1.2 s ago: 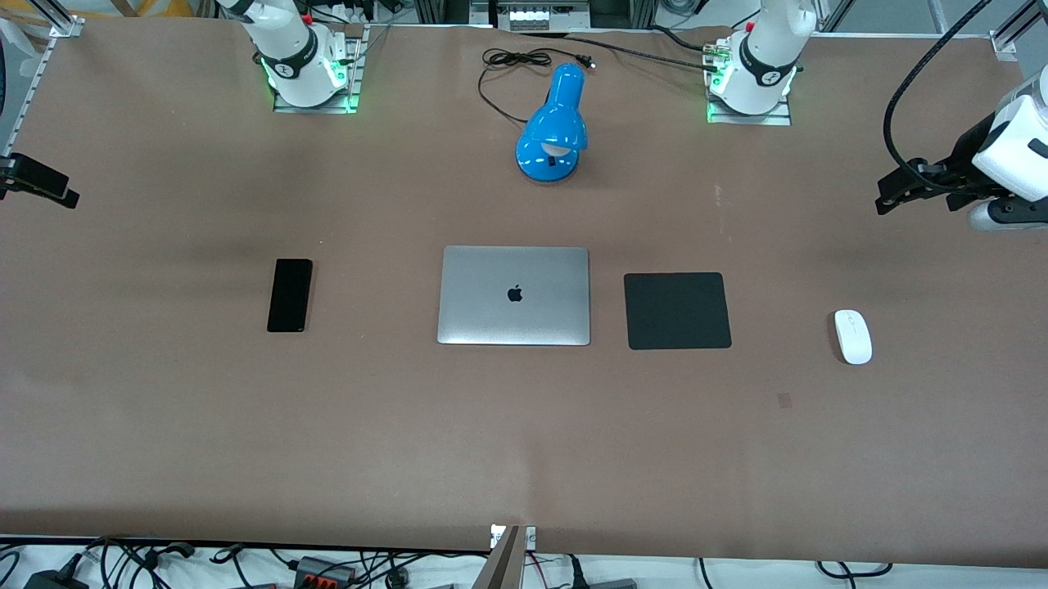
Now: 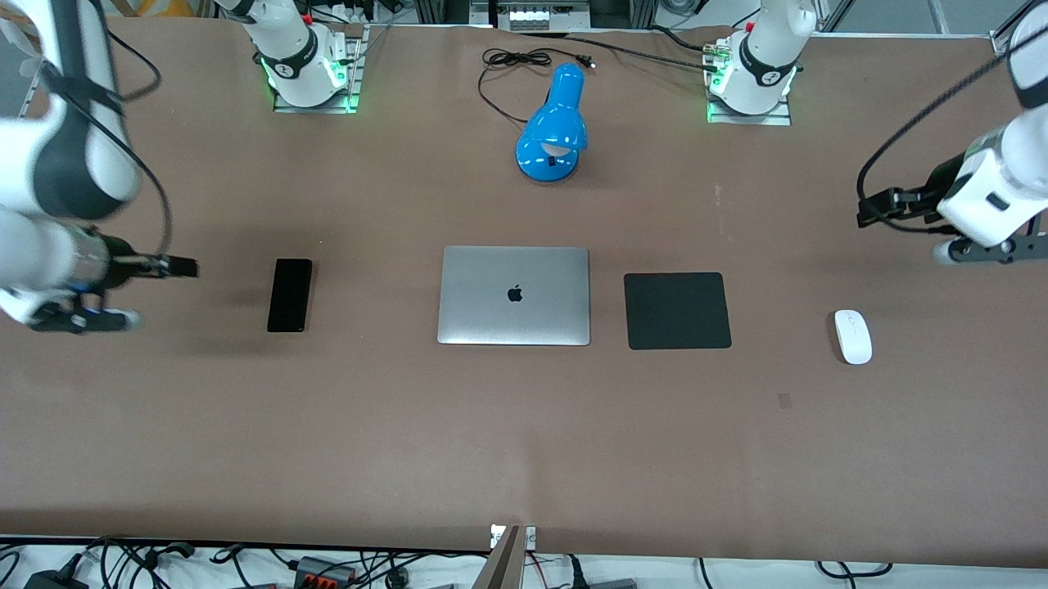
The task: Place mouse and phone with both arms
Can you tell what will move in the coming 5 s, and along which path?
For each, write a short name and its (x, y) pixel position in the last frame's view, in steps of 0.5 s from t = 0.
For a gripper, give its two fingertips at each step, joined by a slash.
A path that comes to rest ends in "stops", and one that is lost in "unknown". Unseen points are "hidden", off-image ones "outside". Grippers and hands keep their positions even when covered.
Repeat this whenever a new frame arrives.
black phone: (290, 294) (290, 294) (290, 294) (290, 294) (290, 294) (290, 294) (290, 294) (290, 294) (297, 297) (320, 307) (345, 311)
white computer mouse: (853, 335) (853, 335) (853, 335) (853, 335) (853, 335) (853, 335) (847, 333) (836, 328) (829, 324) hidden hidden
robot's left gripper: (862, 221)/(922, 218) (883, 295)/(938, 289) (869, 335)/(917, 330) (842, 346)/(886, 343) (842, 344)/(885, 341) (836, 342)/(879, 340) (837, 342)/(865, 341) (842, 344)/(872, 344) (773, 324)/(804, 325) (664, 318)/(693, 317) (663, 318)/(691, 316)
robot's right gripper: (139, 270)/(193, 270) (176, 285)/(225, 287) (202, 296)/(248, 301) (244, 297)/(286, 303) (257, 284)/(299, 286) (263, 283)/(304, 283) (265, 281)/(306, 282) (267, 283)/(307, 283) (273, 285)/(306, 285) (280, 295)/(314, 294) (353, 295)/(387, 297)

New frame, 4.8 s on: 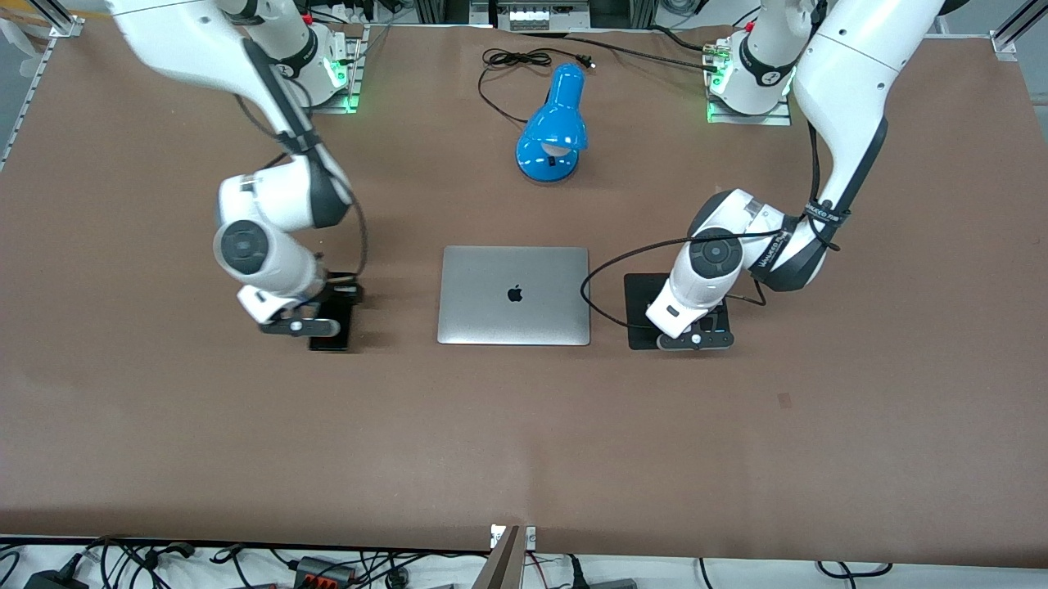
black phone: (332, 313) (359, 310) (386, 308) stops
robot's left gripper: (662, 319)/(690, 318) (661, 316)/(688, 314) (660, 313)/(688, 312) (660, 320)/(703, 316) (715, 321)/(765, 316) (777, 268)/(840, 262) (871, 233)/(925, 236) (894, 226)/(962, 232) (897, 203)/(965, 208) (906, 205)/(972, 209) (905, 205)/(971, 209)
robot's right gripper: (319, 299)/(354, 300) (370, 296)/(404, 298) (377, 297)/(410, 297) (369, 308)/(411, 307) (258, 300)/(305, 309) (131, 249)/(181, 264) (66, 213)/(120, 231) (48, 210)/(105, 222) (34, 205)/(97, 215) (43, 213)/(101, 222) (41, 216)/(99, 223)

